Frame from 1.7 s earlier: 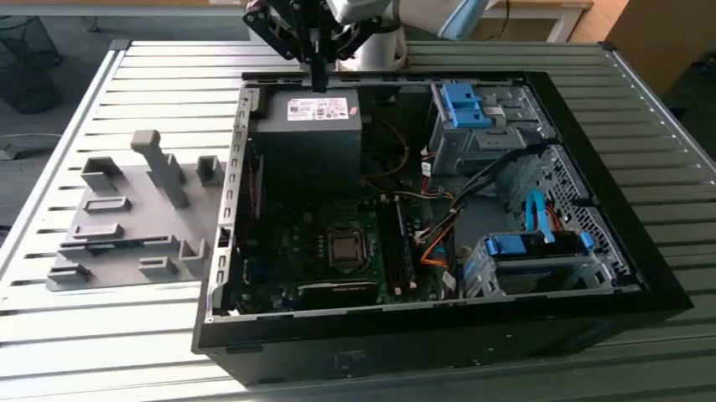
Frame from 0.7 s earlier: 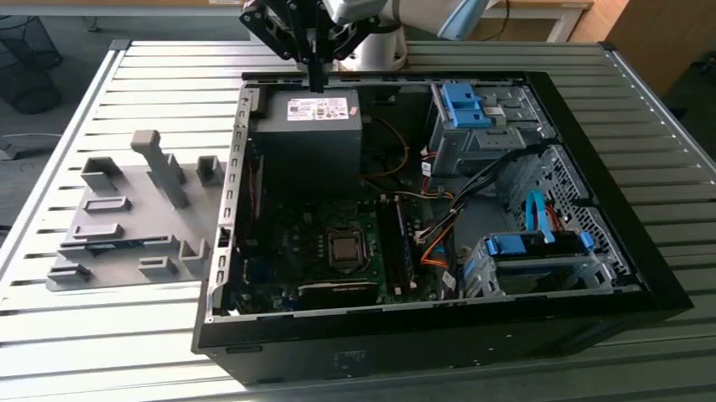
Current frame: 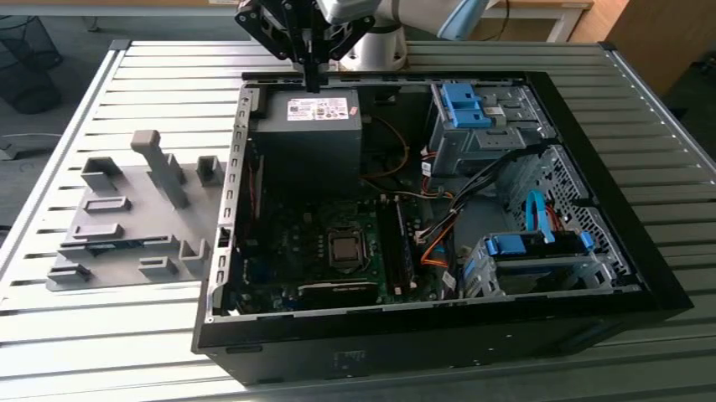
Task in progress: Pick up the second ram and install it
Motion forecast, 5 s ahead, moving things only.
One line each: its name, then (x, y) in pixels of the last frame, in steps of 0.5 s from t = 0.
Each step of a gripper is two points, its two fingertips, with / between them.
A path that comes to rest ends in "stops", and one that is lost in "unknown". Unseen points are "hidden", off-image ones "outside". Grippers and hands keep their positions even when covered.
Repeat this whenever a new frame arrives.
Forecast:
gripper: (313, 95)/(313, 95) (311, 96)/(310, 96) (309, 96)/(308, 96) (306, 96)/(305, 96) (305, 96)/(304, 96) (303, 96)/(303, 96) (302, 96)/(301, 96) (300, 96)/(300, 96) stops

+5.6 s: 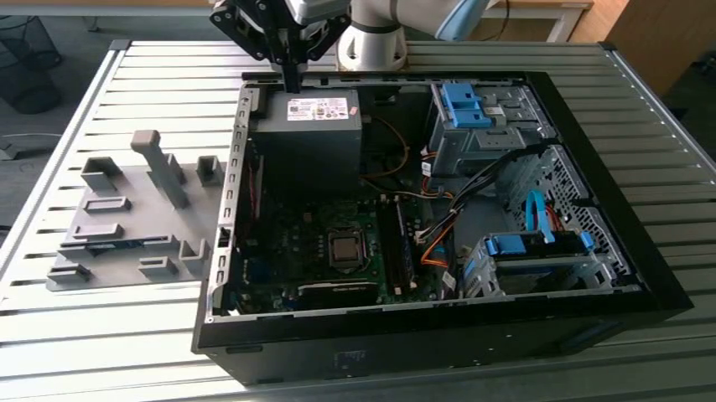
gripper: (294, 96)/(293, 96) (292, 96)/(291, 96) (290, 96)/(290, 96) (289, 97)/(288, 97) (288, 97)/(287, 97) (286, 97)/(286, 97) (285, 97)/(284, 97) (283, 97)/(283, 97) stops

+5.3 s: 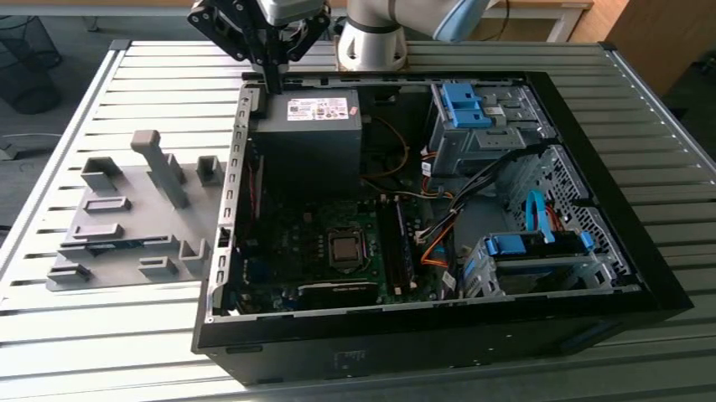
gripper: (277, 97)/(277, 97) (275, 97)/(274, 97) (272, 98)/(272, 98) (269, 98)/(268, 98) (265, 98)/(265, 98) (262, 98)/(262, 98) (259, 99)/(258, 99) (256, 99)/(255, 99) (252, 99)/(252, 99) (249, 99)/(249, 99) (246, 100)/(245, 100)

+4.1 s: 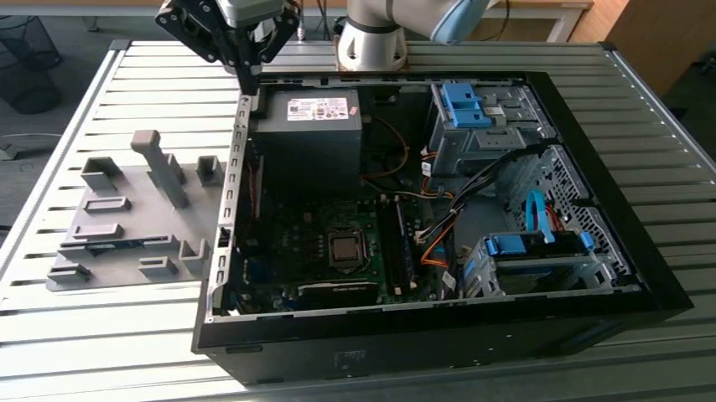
gripper: (252, 99)/(251, 99) (248, 99)/(248, 99) (245, 100)/(244, 100) (241, 100)/(241, 100) (238, 100)/(238, 100) (235, 100)/(234, 100) (231, 100)/(231, 100) (228, 101)/(227, 101) (225, 101)/(224, 101) (222, 101)/(221, 101) (218, 101)/(218, 101)

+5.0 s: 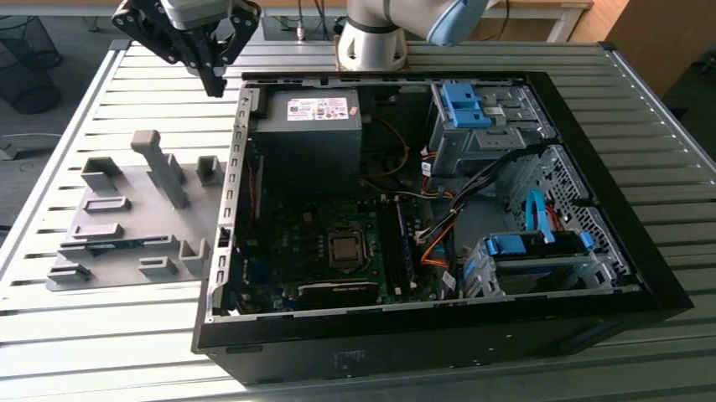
gripper: (218, 101)/(218, 101) (215, 102)/(214, 102) (211, 102)/(210, 102) (207, 102)/(207, 102) (203, 102)/(202, 102) (200, 103)/(199, 103) (198, 103)/(198, 103) (197, 103)/(197, 103) (195, 103)/(194, 103) stops

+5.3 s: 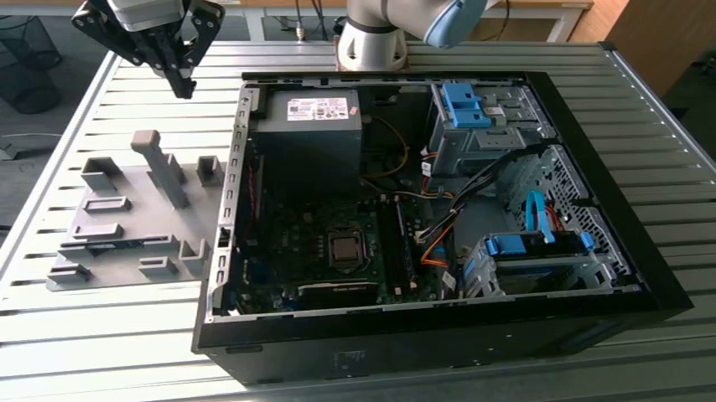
gripper: (189, 103)/(188, 103) (186, 104)/(186, 104) (184, 104)/(184, 104) (183, 104)/(182, 104) (181, 104)/(180, 104) (178, 104)/(178, 104) (176, 104)/(175, 104) (173, 104)/(173, 104) (171, 105)/(170, 105) (168, 105)/(167, 105) (161, 108)/(160, 108)

